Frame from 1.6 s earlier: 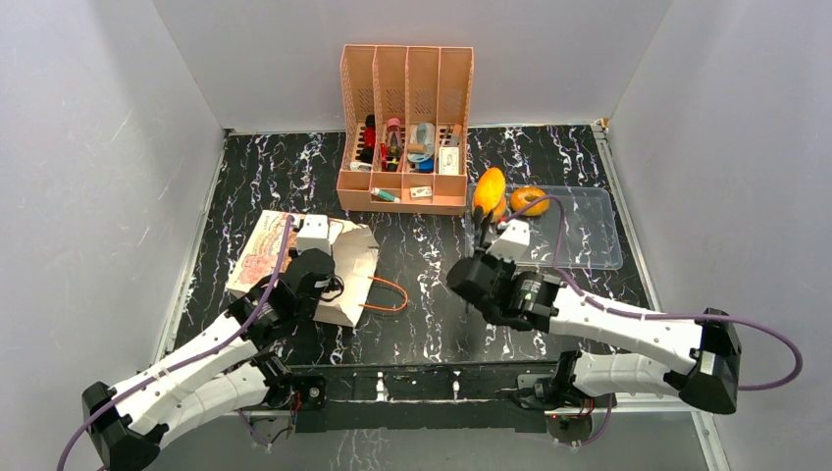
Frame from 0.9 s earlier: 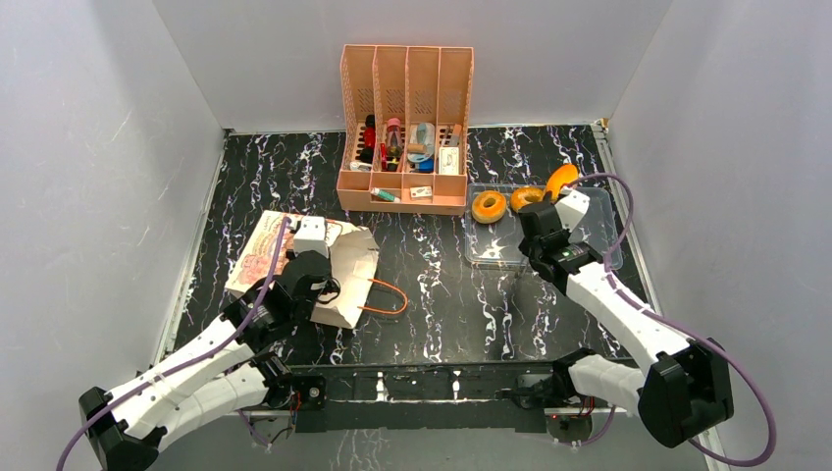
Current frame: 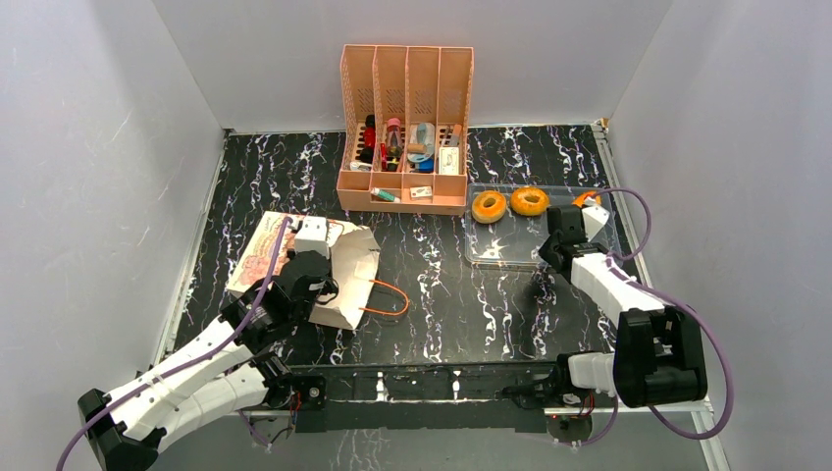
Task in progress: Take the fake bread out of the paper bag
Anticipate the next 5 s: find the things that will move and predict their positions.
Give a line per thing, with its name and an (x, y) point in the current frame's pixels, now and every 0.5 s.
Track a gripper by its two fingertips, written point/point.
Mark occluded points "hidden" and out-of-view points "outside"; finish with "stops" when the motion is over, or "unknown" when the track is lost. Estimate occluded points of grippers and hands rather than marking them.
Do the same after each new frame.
black-tipped tongs: (555, 252) (553, 255) (552, 257) (540, 262) (524, 269) (509, 275) (493, 282) (477, 288) (461, 295) (446, 301) (430, 308)
robot's left gripper: (327, 261)/(327, 261) (329, 262)/(329, 262) (328, 261)/(328, 261) (327, 262)/(327, 262) (326, 263)/(326, 263) (335, 270)/(335, 270) (356, 276)/(356, 276) (365, 280)/(365, 280) stops
robot's right gripper: (551, 253)/(552, 253) (545, 255)/(553, 261) (541, 258)/(550, 264) (539, 263)/(547, 270) (524, 259)/(530, 263) (479, 277)/(486, 279) (428, 335)/(435, 332) (400, 349)/(407, 344) (387, 351)/(394, 345) (381, 348)/(388, 341) (384, 355)/(391, 348)

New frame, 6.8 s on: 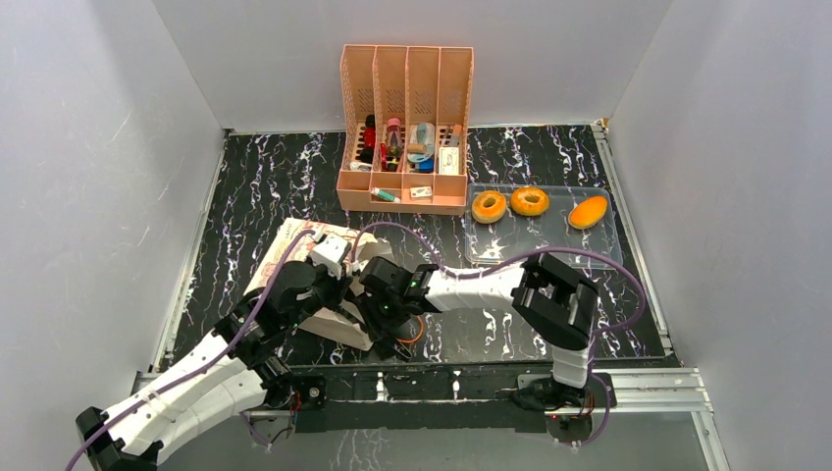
black-tipped tongs: (374, 331) (378, 330) (381, 329) (385, 328) (388, 327) (392, 326) (392, 324) (386, 322) (380, 320) (373, 319) (371, 315)
robot's right gripper: (371, 339)/(380, 332) (368, 336)/(370, 335) (375, 339)/(375, 339) (387, 328)/(387, 328) (398, 327)/(398, 326) (399, 339)/(403, 337) (388, 337)/(394, 335) (383, 330)/(389, 330) (372, 325)/(379, 325) (360, 323)/(367, 322) (364, 324)/(364, 324)

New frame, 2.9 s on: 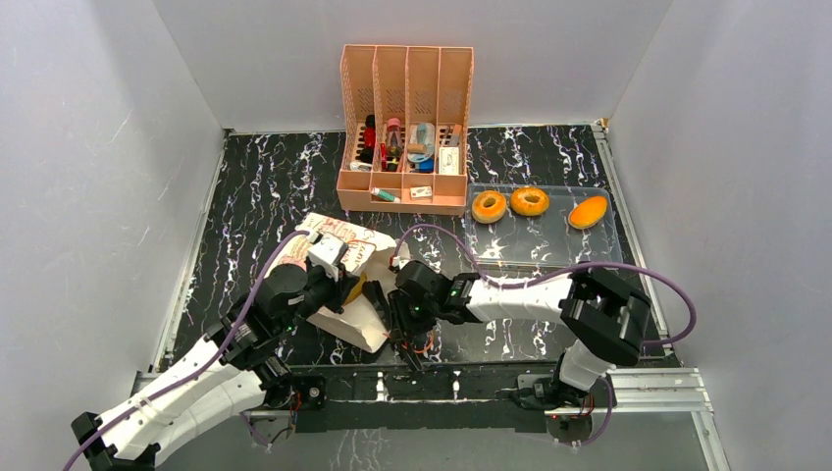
paper bag with orange handles: (337, 281) (332, 283) (328, 286) (323, 288) (319, 290) (322, 288) (318, 284) (318, 282) (321, 281) (327, 280) (330, 280)
yellow-brown bread slice: (351, 286) hidden hidden hidden hidden (355, 269) (374, 259) (422, 235) (477, 219) (530, 221) (541, 230)
yellow-brown bread slice: hidden hidden hidden hidden hidden (335, 297) (339, 288) (341, 281) (344, 280) (349, 280) (352, 280)
black-tipped tongs: (394, 324) (387, 322) (381, 321) (375, 319) (368, 318) (386, 303) (409, 297) (445, 276) (487, 264) (526, 265) (533, 271)
robot's left gripper: (359, 276)/(359, 276) (360, 279)/(360, 279) (360, 282)/(360, 282) (360, 283)/(360, 283) (355, 283)/(355, 283) (346, 275)/(346, 275) (342, 273)/(342, 273) (344, 269)/(344, 269) (344, 267)/(344, 267) (348, 265)/(348, 265) (355, 267)/(355, 267)
robot's right gripper: (392, 339)/(398, 337) (383, 332)/(390, 331) (378, 330)/(385, 329) (364, 322)/(371, 322) (360, 323)/(360, 323) (378, 321)/(378, 321) (395, 314)/(396, 314) (421, 300)/(421, 300) (463, 273)/(463, 273) (509, 260)/(509, 260) (527, 273)/(527, 273)

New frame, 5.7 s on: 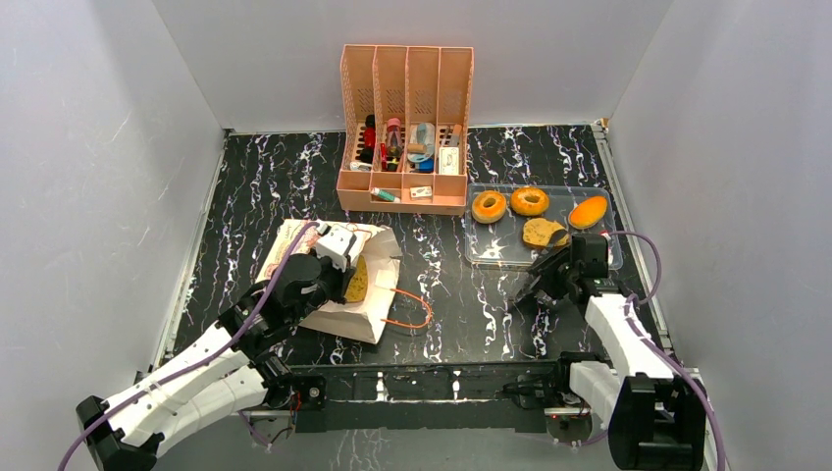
paper bag with orange handles: (330, 280) (336, 280) (342, 280) (345, 280) (347, 280) (351, 282) (354, 283) (357, 285) (357, 284) (356, 282) (350, 276)
yellow-brown bread slice: (352, 280) (357, 281) (361, 281) (363, 282) (365, 283) (367, 287) (371, 289) (375, 290) (378, 288) (379, 285) (383, 279)
black-tipped tongs: (537, 272) (539, 261) (522, 260) (483, 277) (436, 311) (411, 330) (405, 334) (404, 338) (400, 333) (400, 330) (405, 324)
robot's left gripper: (355, 267)/(355, 267) (357, 269)/(357, 269) (360, 270)/(360, 270) (363, 270)/(363, 270) (363, 273)/(363, 273) (365, 277)/(365, 277) (367, 279)/(367, 279) (373, 285)/(373, 285) (375, 287)/(375, 287) (373, 283)/(373, 283) (366, 273)/(366, 273)
robot's right gripper: (529, 270)/(534, 277) (529, 262)/(532, 267) (514, 257)/(517, 260) (464, 285)/(467, 285) (426, 338)/(429, 337) (406, 340)/(412, 340) (404, 347)/(411, 348) (402, 350)/(410, 351) (396, 345)/(402, 346) (401, 338)/(402, 338) (405, 333)/(405, 333)

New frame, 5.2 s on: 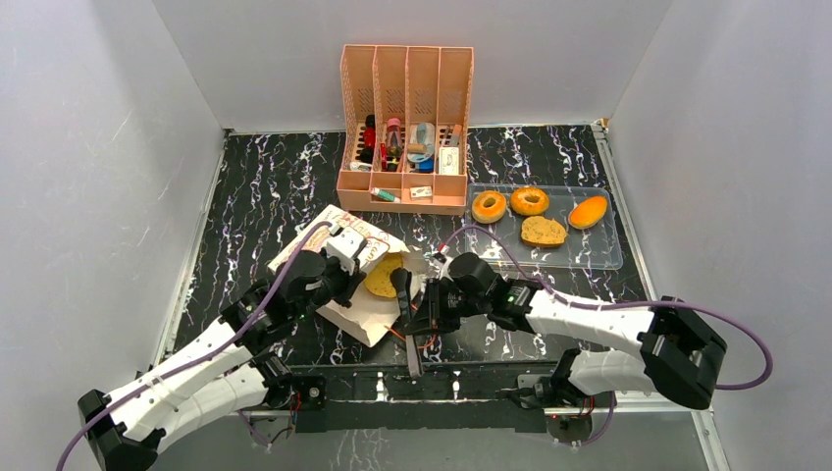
paper bag with orange handles: (346, 273) (328, 268) (313, 270) (314, 273) (322, 275) (325, 275) (326, 275) (326, 275) (330, 276) (342, 280) (357, 282)
yellow-brown bread slice: (385, 276) (407, 269) (443, 260) (490, 238) (533, 218) stops
black-tipped tongs: (407, 321) (427, 322) (452, 315) (481, 287) (512, 261) (516, 261) (516, 259) (516, 257) (517, 261) (510, 258) (477, 269)
robot's left gripper: (364, 272)/(364, 272) (349, 259)/(349, 259) (332, 260)/(332, 260) (333, 261)/(333, 261) (338, 260)/(338, 260) (340, 261)/(340, 261) (339, 261)/(339, 261) (339, 261)/(339, 261) (339, 261)/(339, 261) (357, 268)/(357, 268) (371, 274)/(371, 274)
robot's right gripper: (407, 332)/(408, 332) (425, 337)/(426, 337) (448, 328)/(449, 328) (474, 291)/(475, 291) (508, 263)/(509, 264) (507, 262)/(510, 266) (507, 260)/(511, 266) (508, 263)/(513, 271) (511, 263)/(516, 271) (498, 260)/(502, 263) (469, 284)/(473, 285)

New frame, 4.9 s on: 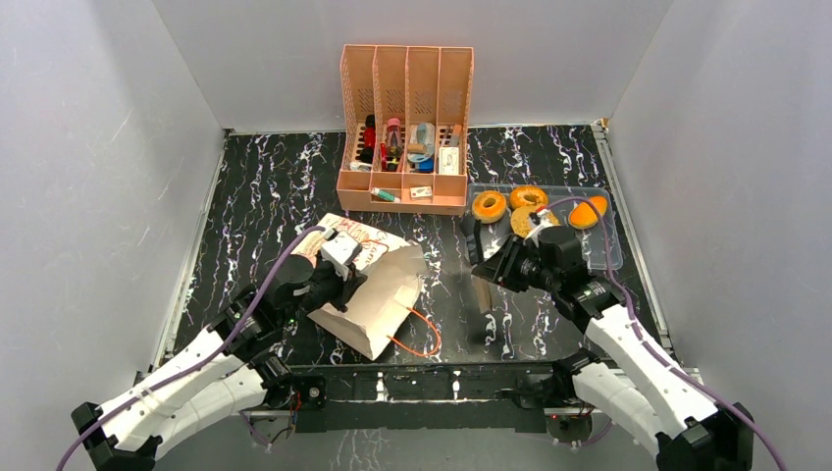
paper bag with orange handles: (356, 282) (361, 279) (363, 277) (363, 274) (367, 274) (368, 274) (366, 273) (361, 275) (354, 280) (344, 278) (337, 276)
black-tipped tongs: (478, 264) (473, 290) (464, 306) (428, 327) (405, 320) (391, 312) (383, 312) (375, 312) (367, 303) (371, 299) (377, 298)
robot's left gripper: (366, 274)/(366, 274) (372, 272)/(372, 272) (372, 269)/(372, 269) (378, 268)/(378, 268) (378, 267)/(378, 267) (379, 272)/(379, 272) (379, 274)/(379, 274) (379, 277)/(379, 277) (378, 278)/(378, 278) (364, 267)/(364, 267) (352, 259)/(352, 259)
robot's right gripper: (474, 271)/(479, 273) (471, 298)/(474, 299) (467, 315)/(470, 315) (424, 338)/(427, 338) (402, 321)/(406, 324) (383, 318)/(388, 322) (373, 314)/(379, 319) (360, 309)/(367, 315) (356, 304)/(358, 306) (369, 303)/(370, 304) (387, 299)/(388, 300)

